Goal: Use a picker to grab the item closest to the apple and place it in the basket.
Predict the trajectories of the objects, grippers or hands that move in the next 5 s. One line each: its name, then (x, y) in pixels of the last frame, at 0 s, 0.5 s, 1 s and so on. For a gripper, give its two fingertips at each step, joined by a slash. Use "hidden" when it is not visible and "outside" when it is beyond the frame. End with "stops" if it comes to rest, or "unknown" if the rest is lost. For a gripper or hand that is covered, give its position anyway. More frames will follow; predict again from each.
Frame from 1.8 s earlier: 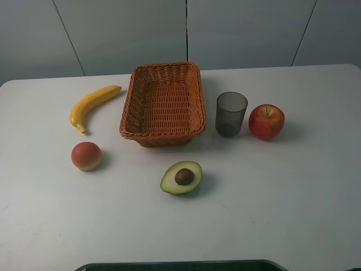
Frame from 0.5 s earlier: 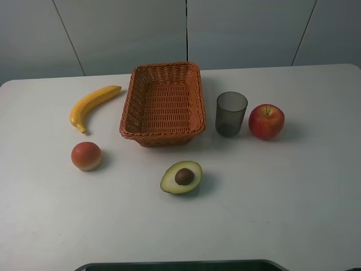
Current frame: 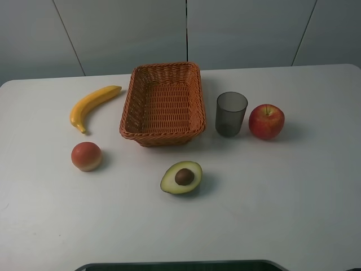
gray translucent cup: (231, 114) (231, 114) (231, 114) (231, 114) (231, 114) (231, 114) (233, 114) (234, 113) (234, 109) (237, 84) (225, 69)
black robot gripper: outside (267, 104)/(260, 93) (239, 133)/(242, 110) (230, 133)/(236, 107) (227, 132)/(234, 106) (227, 135)/(235, 108) (230, 131)/(237, 110) (232, 129)/(237, 111) (232, 125)/(237, 107) (235, 101)/(241, 82) (214, 83)/(233, 67)

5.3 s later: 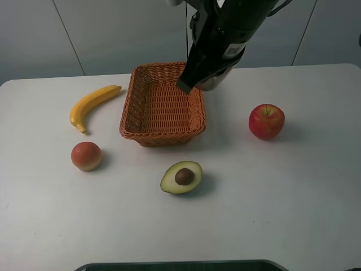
gray translucent cup: (214, 66) (183, 58) (169, 71) (166, 101) (162, 102) stops
black robot gripper: (197, 77)/(225, 63) (165, 70)/(196, 56) (151, 85)/(181, 70) (151, 109)/(181, 94) (140, 116)/(184, 90) (142, 95)/(186, 68) (191, 65)/(179, 53) (281, 69)/(287, 55) outside outside outside

